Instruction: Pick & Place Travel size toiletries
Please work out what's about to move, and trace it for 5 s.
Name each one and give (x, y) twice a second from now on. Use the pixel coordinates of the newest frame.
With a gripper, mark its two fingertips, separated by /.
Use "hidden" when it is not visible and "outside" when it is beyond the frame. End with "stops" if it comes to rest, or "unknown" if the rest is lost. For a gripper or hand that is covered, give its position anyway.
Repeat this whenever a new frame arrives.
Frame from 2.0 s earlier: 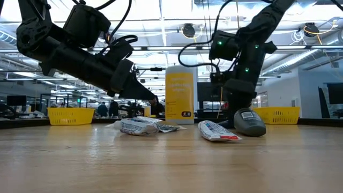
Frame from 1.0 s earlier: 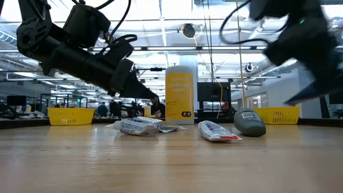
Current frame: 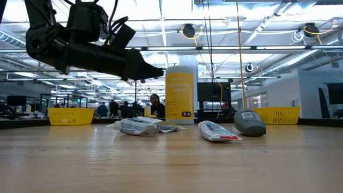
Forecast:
gray toiletry bottle: (250, 123) (250, 123) (250, 123) (250, 123) (249, 123) (248, 122) (246, 122) (242, 122) (260, 122) (278, 114) (265, 87)
robot's left gripper: (162, 72)/(164, 72) (162, 75)/(163, 75) (162, 75)/(163, 75) (162, 75)/(163, 75) (160, 82)/(162, 82) (158, 92)/(159, 92) stops
robot's right gripper: outside outside outside outside (244, 65)/(244, 77) (257, 96)/(251, 104) (241, 96)/(242, 99) (233, 119)/(239, 117) (242, 131)/(245, 128) (252, 122)/(252, 120) (241, 81)/(247, 79)

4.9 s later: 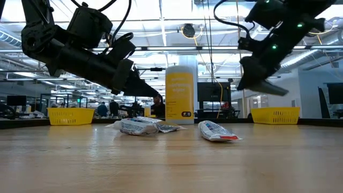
gray toiletry bottle: (265, 87) (264, 90) (268, 106) hidden hidden hidden hidden hidden hidden hidden hidden
white wrapped toothpaste tube: (135, 127) (135, 127) (135, 127) (135, 127) (135, 127) (135, 127) (135, 127) (135, 127) (135, 127) (133, 127) (114, 119)
robot's left gripper: (157, 94)/(158, 93) (157, 94)/(158, 93) (156, 94)/(158, 94) (157, 94)/(158, 94) (157, 94)/(158, 94) (157, 93)/(158, 94) (159, 82)/(161, 81) (139, 91)/(133, 91) (138, 120)/(130, 123) (131, 133)/(127, 136) (98, 97)/(100, 99)
robot's right gripper: (240, 85)/(245, 83) (249, 86)/(257, 83) (260, 100)/(268, 95) (259, 96)/(267, 91) (225, 77)/(229, 78) (229, 88)/(229, 89) (227, 108)/(226, 106) (221, 100)/(221, 97) stops

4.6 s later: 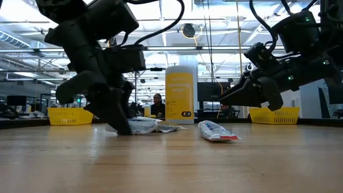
white wrapped toothpaste tube: (132, 127) (111, 118) (90, 110) (73, 103) hidden hidden hidden hidden hidden hidden hidden
dark round item in plastic wrap: (158, 125) (158, 125) (158, 125) (158, 125) (158, 125) (158, 125) (158, 125) (159, 126) (163, 126) (173, 112) (177, 60)
clear plastic toiletry packet: (145, 125) (144, 125) (143, 125) (143, 125) (143, 125) (143, 125) (143, 125) (143, 125) (145, 125) (149, 126) (152, 126)
robot's left gripper: (130, 132)/(126, 134) (90, 94)/(92, 96) (69, 98)/(74, 100) (76, 106)/(80, 108) (75, 116)/(79, 117) (76, 108)/(87, 109) (134, 87)/(134, 84) (157, 103)/(146, 111) (156, 120)/(144, 135) (163, 117)/(162, 119) (175, 48)/(175, 48)

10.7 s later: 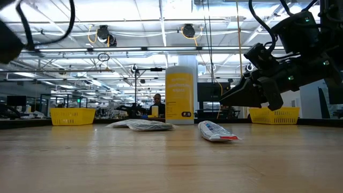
clear plastic toiletry packet: (152, 126) (152, 126) (152, 126) (162, 125) (164, 122) (111, 47) hidden hidden hidden hidden hidden
blue plastic basket: hidden hidden hidden hidden hidden hidden hidden hidden hidden (4, 105) (10, 114)
robot's left gripper: outside (119, 43)/(119, 42) (136, 106)/(143, 105) (141, 129)/(150, 127) (154, 115)/(154, 114) (112, 42)/(112, 42) outside outside outside outside outside

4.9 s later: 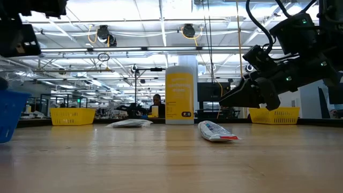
dark round item in plastic wrap: (2, 84) (2, 84) hidden hidden hidden hidden (11, 56) hidden hidden hidden hidden
robot's left gripper: (2, 50)/outside (23, 54)/(19, 50) outside outside outside outside (2, 63)/(2, 63) outside outside outside outside

